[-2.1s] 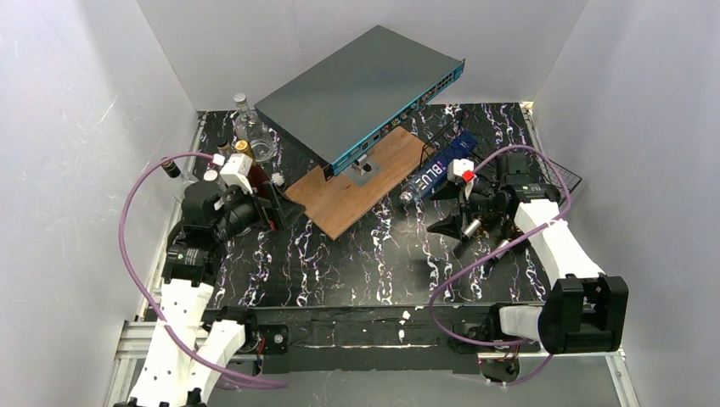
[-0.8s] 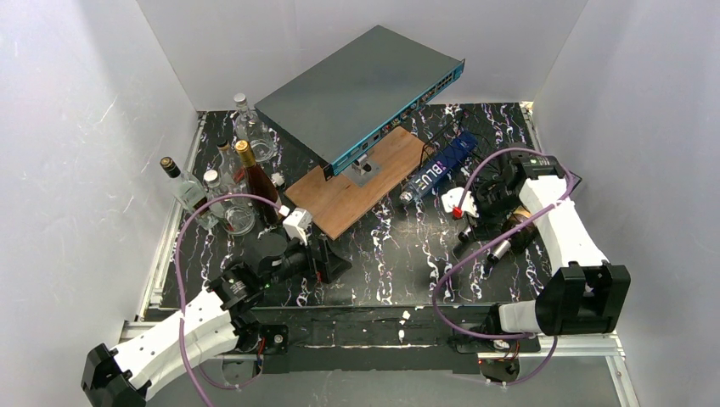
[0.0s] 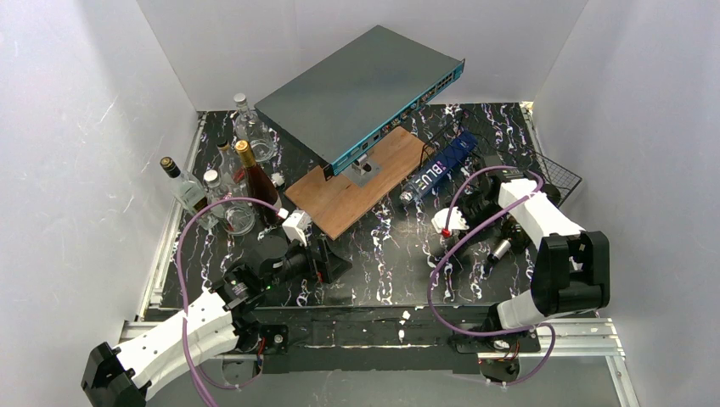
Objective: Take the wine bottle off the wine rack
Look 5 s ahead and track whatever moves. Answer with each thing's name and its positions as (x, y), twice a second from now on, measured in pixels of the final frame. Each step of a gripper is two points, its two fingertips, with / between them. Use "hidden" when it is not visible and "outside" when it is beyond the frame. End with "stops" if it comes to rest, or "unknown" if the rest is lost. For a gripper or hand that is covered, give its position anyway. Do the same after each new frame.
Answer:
dark green wine bottle: (489, 209) (489, 209) (489, 209) (488, 210) (484, 212) (468, 226) (453, 237) (447, 239) (441, 240) (435, 241) (416, 240)
robot's left gripper: (330, 260)/(352, 265) (330, 260)/(352, 265) (330, 262)/(351, 266) (330, 262)/(351, 266) (329, 265)/(351, 268) (329, 265)/(351, 268) (329, 265)/(351, 269) (329, 265)/(350, 269) (330, 262)/(350, 270) (337, 259)/(354, 275) (352, 250)/(367, 275)
robot's right gripper: (473, 240)/(461, 217) (474, 239)/(463, 224) (473, 239)/(464, 228) (471, 238)/(463, 229) (460, 243)/(452, 234) (443, 258)/(435, 249) (424, 263)/(416, 253) (414, 264)/(406, 254) (405, 263)/(398, 252) (397, 256)/(391, 244) (388, 239)/(382, 227)

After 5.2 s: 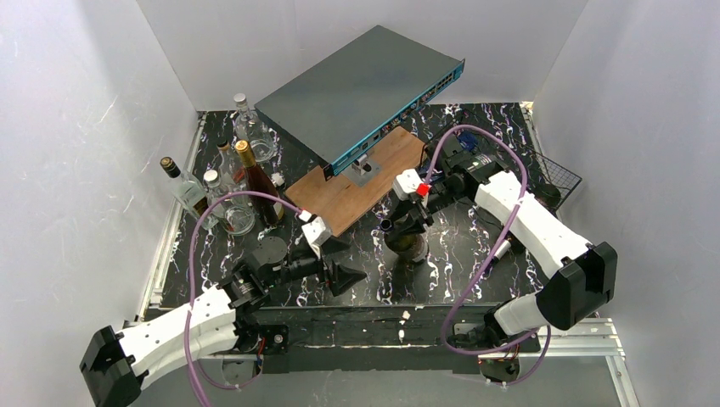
dark green wine bottle: (407, 239) (402, 244) (404, 245) (409, 244) (412, 242) (415, 241) (416, 241) (416, 241) (416, 241) (403, 240) (369, 237)
robot's left gripper: (353, 249)/(368, 275) (373, 238)/(389, 269) (382, 231)/(399, 263) (385, 229)/(403, 261) (392, 225)/(410, 257) (401, 214)/(421, 246) (412, 207)/(433, 237) (414, 203)/(437, 225) (424, 206)/(442, 220) (429, 209)/(436, 215) (402, 209)/(409, 215)
robot's right gripper: (387, 239)/(381, 227) (387, 235)/(381, 223) (392, 235)/(387, 223) (406, 238)/(398, 213) (422, 228)/(416, 197) (445, 197)/(446, 170) (453, 202)/(459, 179) stops

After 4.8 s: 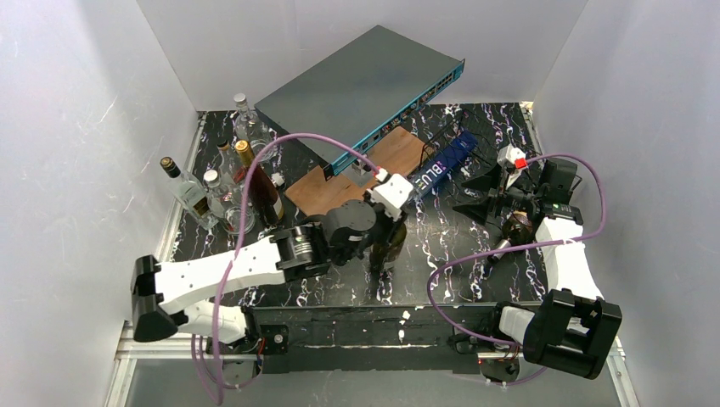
dark green wine bottle: (387, 238) (342, 234) (307, 231) (284, 227) (272, 225) (261, 224) (253, 223) stops
robot's left gripper: (399, 208)/(406, 214) (342, 201)/(350, 205) (299, 195)/(307, 198) (272, 191)/(281, 192) (251, 190)/(260, 190) (238, 191)/(247, 190) (226, 190)/(246, 185) (218, 191)/(255, 182) (255, 206)/(286, 207) (298, 229)/(318, 238) (341, 261)/(361, 279)
robot's right gripper: (453, 206)/(462, 183) (453, 206)/(462, 183) (454, 205)/(463, 183) (454, 205)/(464, 182) (454, 205)/(464, 182) (454, 205)/(464, 182) (454, 205)/(464, 182) (454, 206)/(464, 183) (454, 206)/(464, 184) (454, 210)/(463, 187) (447, 216)/(447, 183)

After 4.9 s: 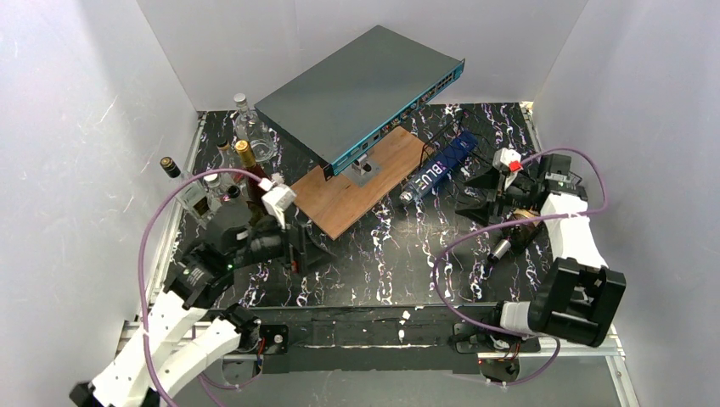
blue square glass bottle: (440, 168) (440, 168) (440, 168) (440, 168) (440, 168) (440, 168) (434, 177) (427, 191) (419, 207) (412, 224) (406, 234)
robot's left gripper: (319, 245)/(338, 258) (341, 267)/(362, 285) (335, 261)/(357, 278) (335, 261)/(357, 278) (334, 260)/(357, 277) (334, 261)/(357, 278) (334, 261)/(357, 278) (333, 259)/(356, 276) (328, 261)/(351, 278) (331, 263)/(353, 281) (344, 252)/(360, 282)
robot's right gripper: (455, 209)/(463, 183) (440, 228)/(430, 196) (430, 207)/(415, 179) (425, 201)/(408, 176) (427, 197)/(408, 175) (426, 196)/(411, 180) (422, 200)/(407, 184) (410, 224)/(392, 209) (396, 249)/(377, 234) (392, 256)/(374, 238) (387, 260)/(371, 240)

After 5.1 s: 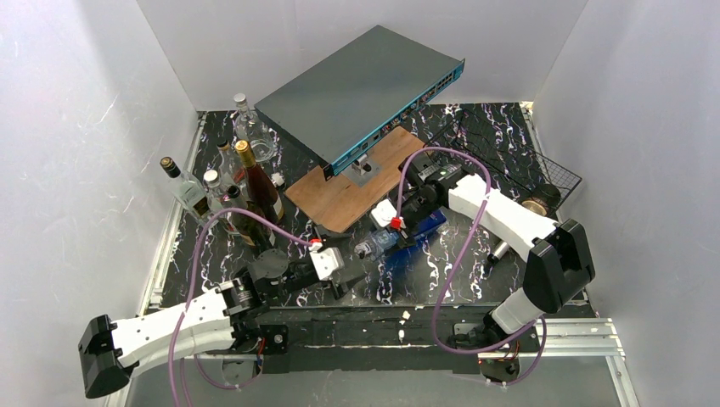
blue square glass bottle: (405, 234) (404, 235) (404, 235) (404, 235) (404, 235) (404, 236) (377, 238) (350, 240) (324, 242) (312, 240) (287, 241)
robot's left gripper: (354, 239)/(369, 275) (360, 240)/(371, 268) (366, 243)/(373, 263) (368, 243)/(375, 259) (370, 243)/(375, 254) (369, 242)/(374, 252) (357, 241)/(362, 251) (338, 233)/(344, 243) (316, 229)/(323, 239) (296, 224)/(304, 233) (287, 219)/(296, 228)
robot's right gripper: (384, 256)/(370, 234) (383, 255)/(369, 233) (384, 255)/(370, 232) (384, 255)/(370, 232) (385, 255)/(371, 232) (389, 258)/(369, 227) (401, 242)/(387, 207) (414, 238)/(409, 204) stops

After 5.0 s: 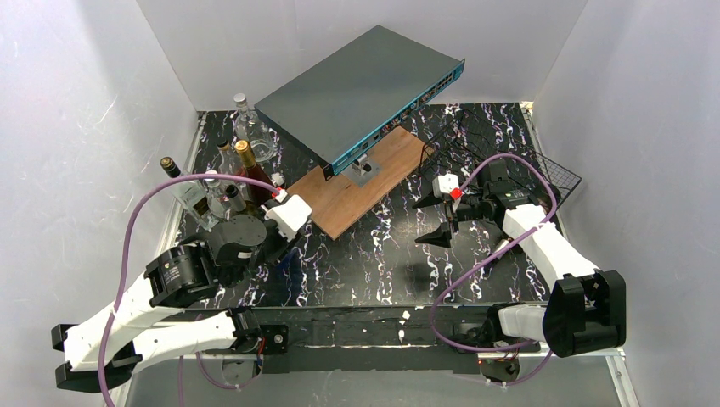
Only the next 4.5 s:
robot's left gripper: (288, 221)/(297, 230) (283, 214)/(293, 221) (274, 201)/(285, 205) (267, 203)/(278, 205) (254, 203)/(288, 207) (247, 197)/(286, 203) (272, 190)/(306, 206) (335, 197)/(359, 219) (380, 219)/(392, 245) (385, 235)/(395, 262)
robot's right gripper: (415, 240)/(412, 207) (415, 239)/(413, 206) (418, 237)/(416, 204) (418, 237)/(417, 204) (419, 236)/(418, 203) (422, 235)/(421, 203) (428, 233)/(429, 202) (439, 230)/(443, 196) (460, 229)/(469, 195) (475, 230)/(483, 197)

